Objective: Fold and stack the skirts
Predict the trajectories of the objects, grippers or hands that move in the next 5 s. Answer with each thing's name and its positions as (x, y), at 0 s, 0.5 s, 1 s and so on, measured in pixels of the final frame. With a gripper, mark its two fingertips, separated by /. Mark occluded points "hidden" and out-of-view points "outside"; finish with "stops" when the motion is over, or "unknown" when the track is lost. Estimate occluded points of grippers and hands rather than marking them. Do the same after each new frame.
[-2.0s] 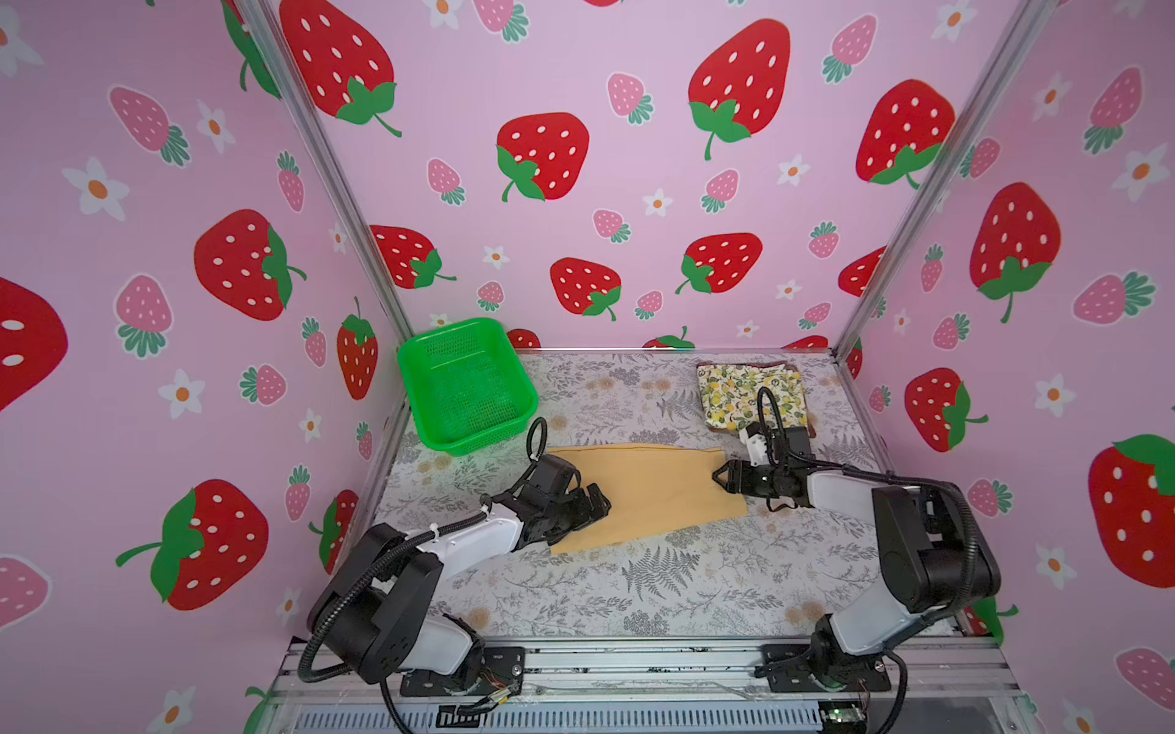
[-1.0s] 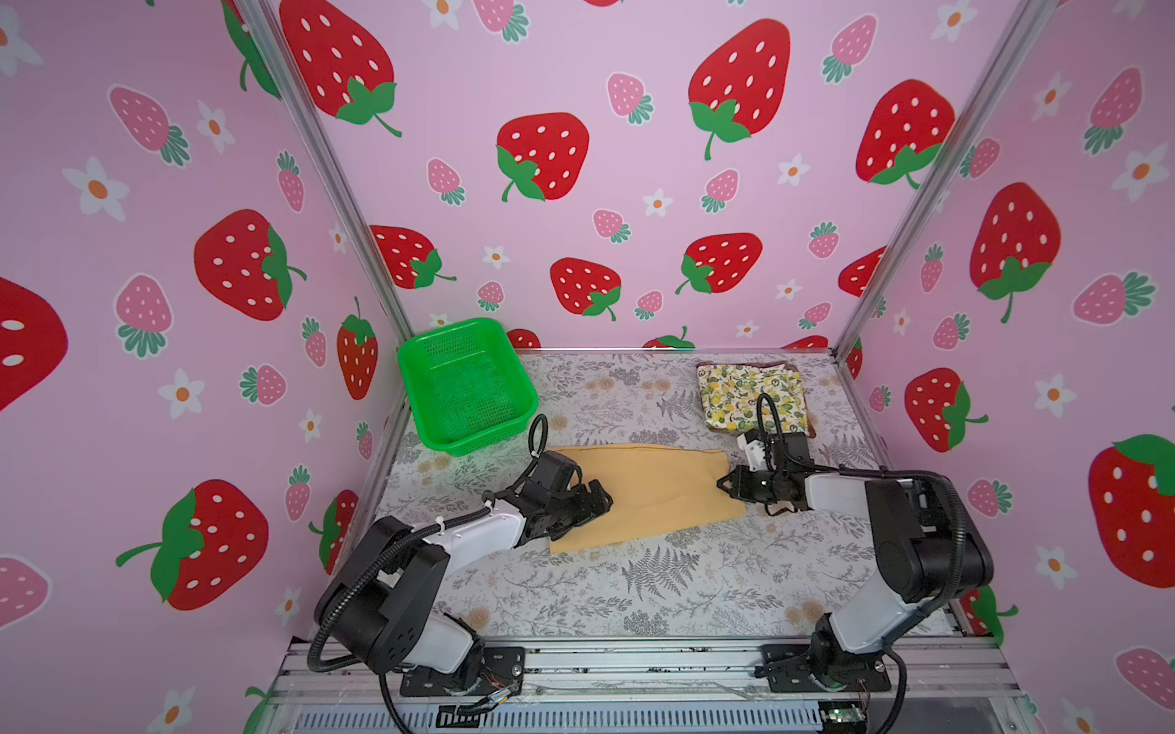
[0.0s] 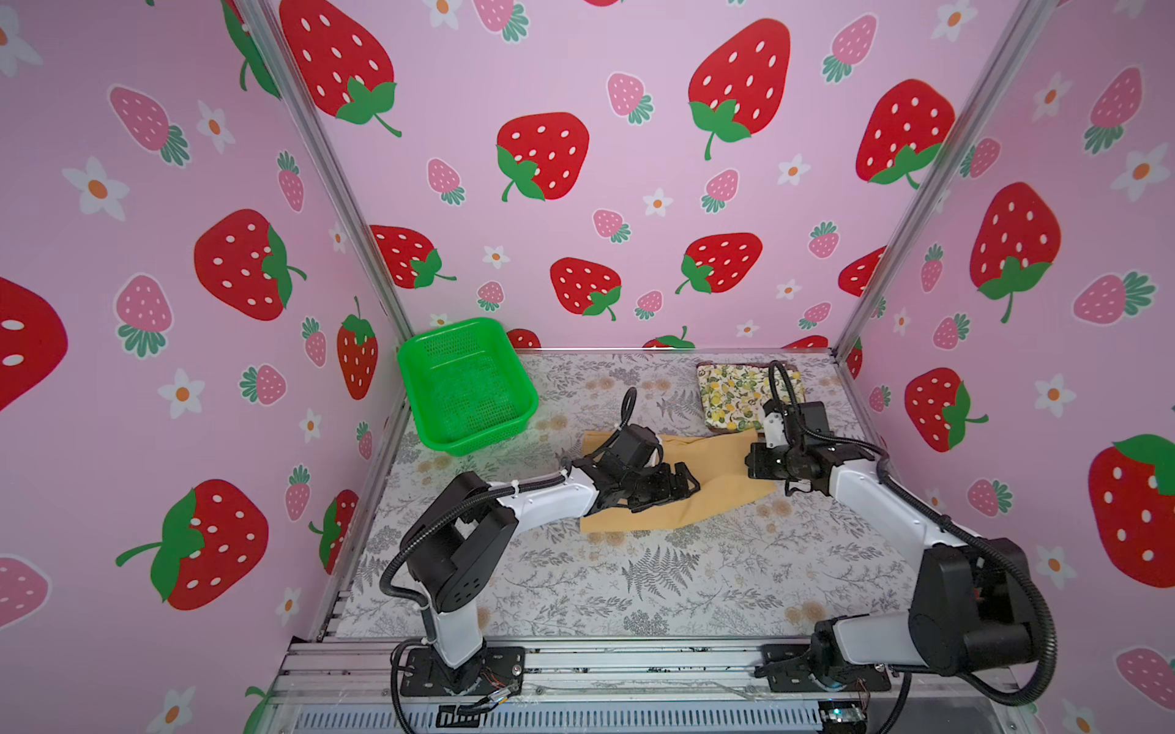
orange-yellow skirt: (672, 479) (674, 477) (672, 477) (673, 477) (679, 471) (674, 470) (666, 469) (658, 468) (651, 466) stops
robot's left gripper: (667, 495)/(700, 485) (696, 510)/(727, 500) (716, 510)/(746, 500) (711, 496)/(741, 487) (632, 478)/(666, 470) (613, 488)/(647, 481) (613, 490)/(647, 483) (617, 487)/(650, 480) (620, 485)/(652, 479) (620, 485)/(652, 478) (608, 487)/(640, 480)
robot's right gripper: (747, 457)/(749, 458) (747, 452)/(749, 452) (737, 454)/(739, 454) (737, 448)/(739, 448) (743, 436)/(745, 436) (732, 432)/(733, 432) (709, 433)/(711, 433) (672, 437)/(674, 437) (650, 440)/(651, 440) (640, 432)/(642, 433) (632, 453)/(638, 455)

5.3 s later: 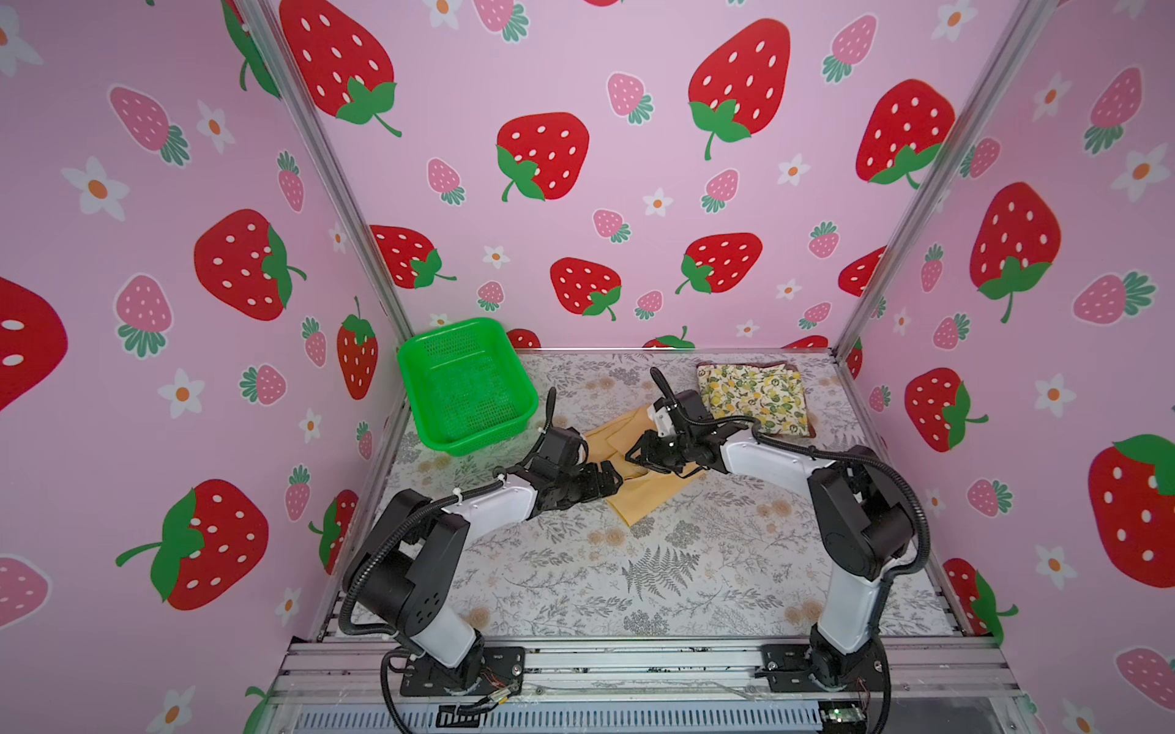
robot's left gripper: (592, 487)/(624, 478) (586, 487)/(618, 476) (607, 469)/(635, 454) (617, 468)/(641, 449) (614, 456)/(635, 434) (616, 448)/(635, 425) (620, 439)/(637, 416) (623, 431)/(640, 408) (617, 424)/(635, 401) (617, 450)/(635, 425) (622, 460)/(640, 436)
robot's right gripper: (625, 454)/(634, 458) (622, 409)/(650, 420) (636, 429)/(664, 440) (639, 443)/(663, 455) (632, 448)/(654, 460) (617, 457)/(636, 465) (604, 472)/(625, 479) (592, 490)/(613, 493) (627, 441)/(648, 436) (649, 456)/(669, 458) (641, 495)/(661, 495)

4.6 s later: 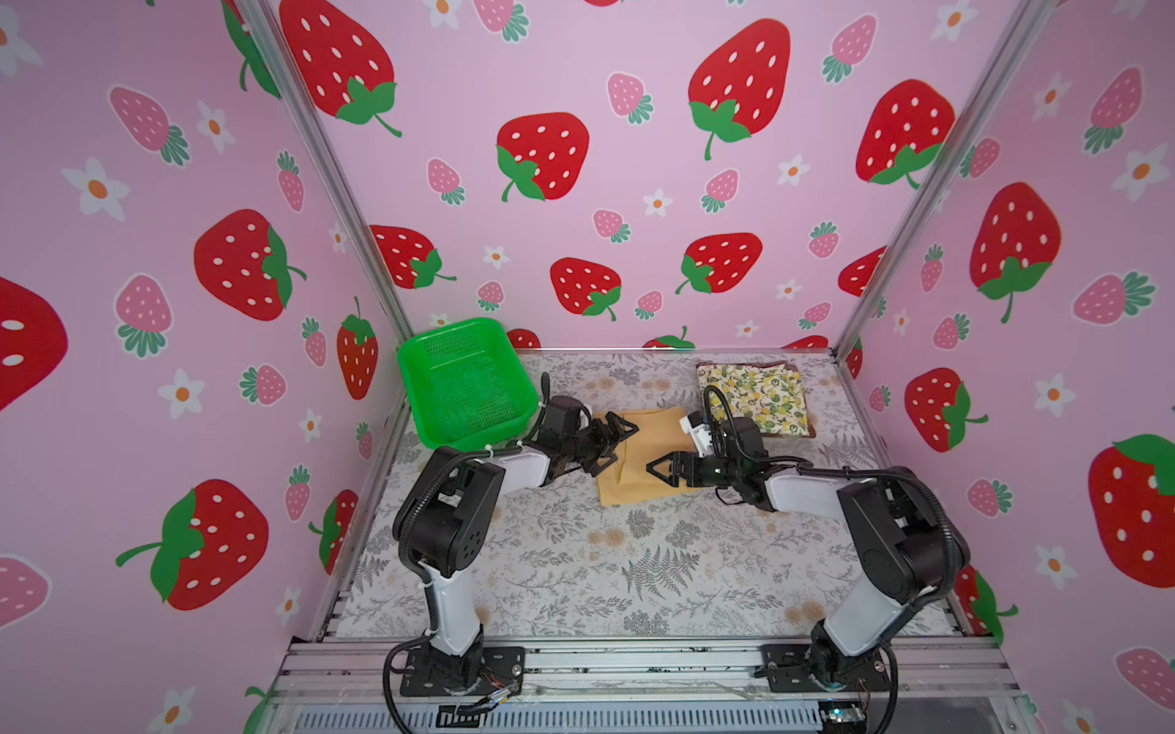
orange-yellow skirt: (646, 455) (644, 455) (644, 453) (644, 453) (644, 454) (644, 458) (644, 474) (639, 490) stops
robot's left gripper: (619, 452)/(637, 428) (623, 458)/(641, 434) (622, 443)/(641, 421) (616, 447)/(635, 424) (616, 467)/(633, 442) (611, 459)/(628, 434) (610, 453)/(628, 430) (605, 429)/(625, 407) (623, 451)/(645, 431) (602, 469)/(626, 449) (600, 469)/(625, 450)
robot's right gripper: (650, 464)/(669, 466) (637, 499)/(657, 497) (622, 476)/(643, 467) (647, 456)/(672, 449) (646, 477)/(671, 472) (628, 493)/(652, 486) (593, 514)/(616, 504) (603, 484)/(627, 470) (664, 478)/(694, 472) (663, 488)/(695, 484) (663, 469)/(698, 467)

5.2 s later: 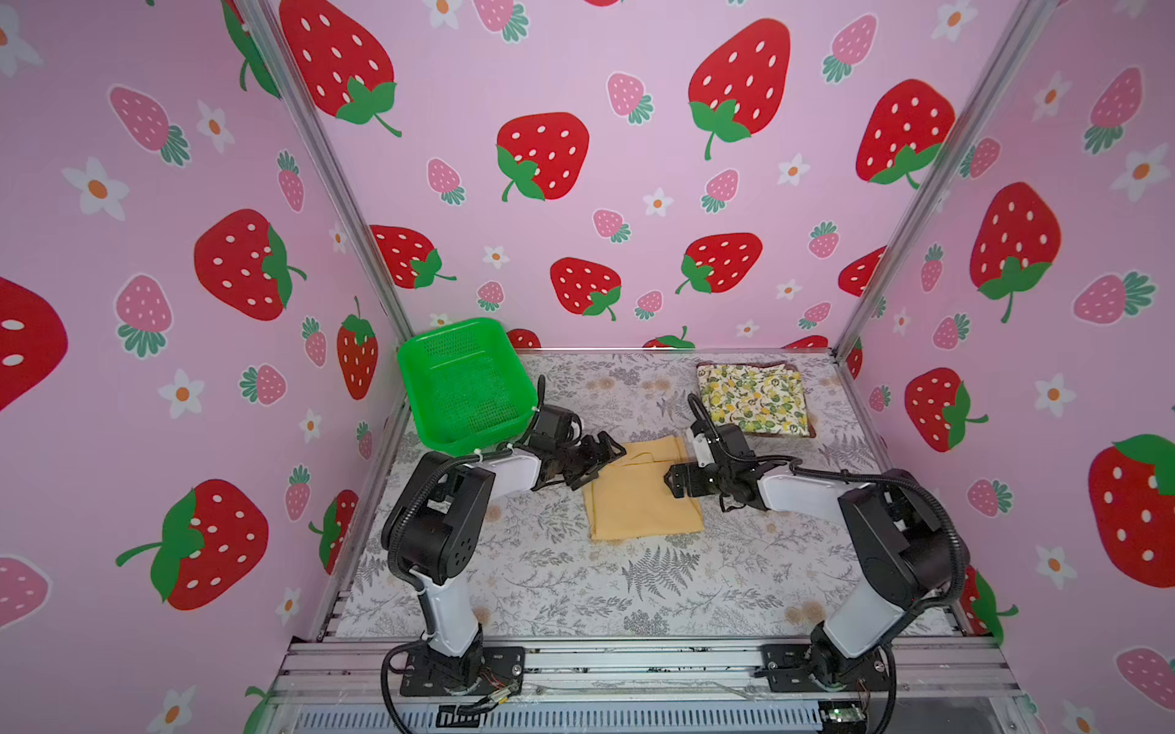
orange-yellow skirt: (641, 490) (641, 489) (642, 483) (659, 444) (697, 391) (731, 377) (748, 391) stops
robot's left gripper: (600, 469)/(625, 450) (600, 468)/(625, 450) (592, 466)/(618, 448) (566, 462)/(598, 447) (563, 473)/(594, 458) (560, 471)/(591, 455) (560, 473)/(591, 457) (557, 476)/(588, 460) (537, 456)/(576, 443) (489, 467)/(533, 458) (448, 471)/(493, 456)
robot's right gripper: (666, 473)/(699, 471) (666, 475)/(684, 473) (673, 471)/(674, 471) (682, 418)/(683, 418) (704, 355)/(706, 355) (758, 356)/(759, 357) (783, 370)/(785, 370) (784, 378)/(802, 380) (759, 351)/(802, 359) (724, 390)/(765, 394) (722, 424)/(761, 427)

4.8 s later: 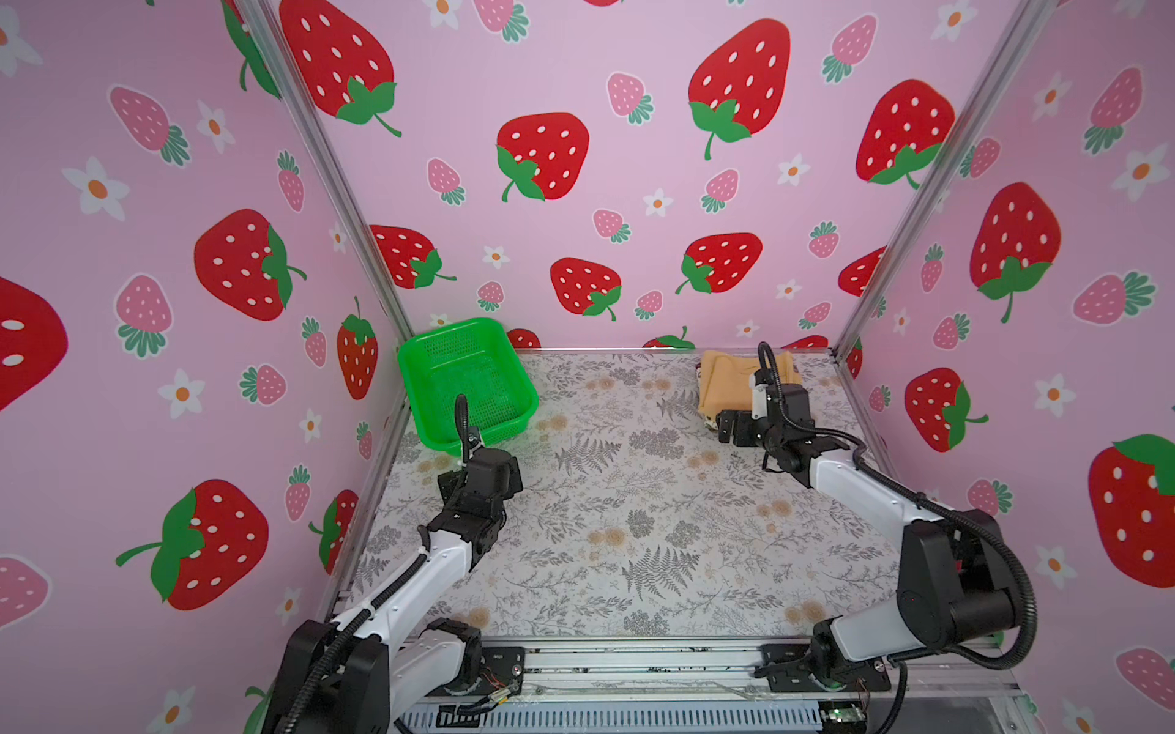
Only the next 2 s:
robot's right gripper: (721, 412)/(761, 416) (736, 429)/(778, 434) (756, 436)/(801, 441) (778, 447)/(825, 456) (777, 445)/(824, 451)

